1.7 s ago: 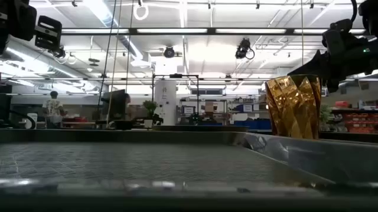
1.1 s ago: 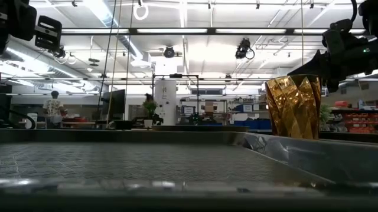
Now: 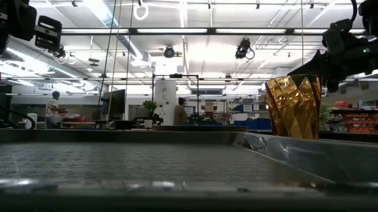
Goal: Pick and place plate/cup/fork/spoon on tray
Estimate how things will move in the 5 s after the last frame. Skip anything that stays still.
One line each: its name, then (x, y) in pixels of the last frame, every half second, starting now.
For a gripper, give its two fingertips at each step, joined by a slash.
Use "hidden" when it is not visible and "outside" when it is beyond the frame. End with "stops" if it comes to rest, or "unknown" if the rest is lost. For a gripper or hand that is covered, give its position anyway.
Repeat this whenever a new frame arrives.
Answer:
left gripper: (59, 28)/(57, 46) (59, 28)/(57, 46) (59, 26)/(57, 44) (65, 16)/(62, 35) (86, 19)/(75, 41) (93, 16)/(78, 43) (101, 15)/(93, 39) (111, 12)/(116, 25) (142, 11)/(143, 23) (204, 33)/(201, 42) (249, 53)/(244, 61)

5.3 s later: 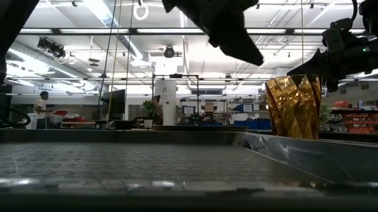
amber faceted cup: (294, 109) (294, 109) (294, 109) (291, 109) (276, 99) (248, 72) (218, 105) stops
left gripper: (263, 58)/(260, 64) (296, 63)/(289, 65) (294, 74)/(287, 79) (287, 81)/(282, 89) (277, 75)/(273, 79) (249, 38)/(245, 43) (223, 73)/(219, 77) (228, 71)/(224, 75) (224, 72)/(220, 75) (182, 86)/(176, 85) (166, 103)/(160, 103)

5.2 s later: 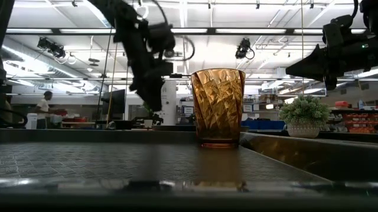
dark round plate: (201, 130) (201, 130) (200, 130) (184, 122) (197, 127) (197, 124) (196, 126) (195, 128) (193, 121) (190, 108) (178, 47)
left gripper: (159, 110)/(154, 111) (158, 123)/(148, 124) (159, 128)/(150, 128) (158, 126)/(154, 127) (170, 121)/(167, 122) (172, 115)/(169, 118) (168, 120)/(165, 123) (163, 126)/(160, 128) (162, 116)/(159, 119) (164, 97)/(161, 101) (165, 62)/(162, 65)

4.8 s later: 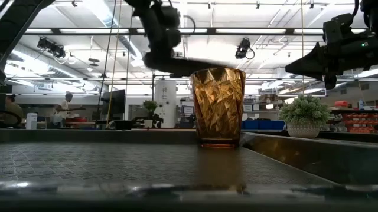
dark round plate: (190, 67) (161, 17) (73, 51) (82, 88) (108, 113) (115, 136) (120, 139) (127, 139) (136, 138) stops
left gripper: (165, 62)/(162, 65) outside (109, 69)/(103, 74) (100, 87)/(92, 91) (95, 103)/(88, 107) (100, 120)/(92, 123) (84, 113)/(77, 115) (53, 134)/(45, 135) (54, 130)/(46, 131) (121, 78)/(116, 81) (233, 27)/(227, 33)

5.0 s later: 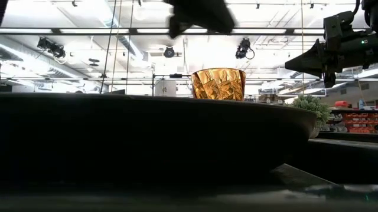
dark round plate: (136, 138) (136, 138) (136, 138) (136, 138) (136, 138) (140, 121) (144, 128) (135, 138) (129, 138) stops
left gripper: (233, 27)/(227, 33) (301, 50)/(295, 55) (322, 77)/(315, 82) (331, 106)/(322, 110) (340, 136)/(330, 139) (338, 143)/(330, 145) (338, 146)/(330, 147) (346, 136)/(339, 139) (344, 104)/(339, 109) (278, 64)/(271, 69) (183, 41)/(176, 45)
right gripper: (285, 63)/(286, 68) (285, 62)/(286, 67) (285, 62)/(286, 67) (285, 62)/(286, 67) (285, 62)/(286, 67) (285, 62)/(286, 67) (285, 61)/(286, 66) (285, 61)/(286, 66) (285, 60)/(286, 65) (285, 60)/(286, 64) (285, 46)/(289, 62)

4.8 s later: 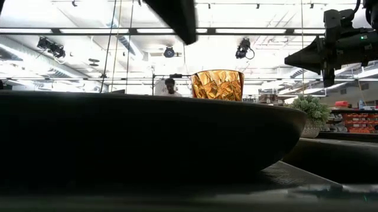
amber faceted cup: (217, 108) (217, 108) (217, 108) (217, 108) (217, 108) (217, 108) (217, 108) (217, 108) (212, 107) (209, 107) (209, 107)
dark round plate: (129, 138) (129, 138) (129, 138) (129, 138) (129, 138) (129, 138) (129, 138) (129, 138) (122, 137) (117, 137) (117, 137)
fork with wooden handle: hidden hidden hidden hidden hidden hidden hidden hidden (346, 141) (321, 90) (238, 9)
left gripper: (196, 40)/(188, 44) (163, 43)/(157, 47) (138, 37)/(133, 41) (126, 28)/(123, 32) (123, 34)/(120, 38) (117, 31)/(97, 43) (112, 32)/(89, 46) (107, 34)/(86, 47) (104, 34)/(84, 48) (97, 32)/(79, 49) (81, 32)/(60, 53)
right gripper: (285, 59)/(285, 63) (285, 27)/(294, 60) (278, 29)/(301, 67) (276, 79)/(299, 91) (299, 114)/(305, 117) (309, 135)/(321, 136) (312, 144)/(326, 144) (314, 150)/(329, 150) (339, 145)/(351, 146) (309, 92)/(317, 91) (237, 25)/(245, 30)

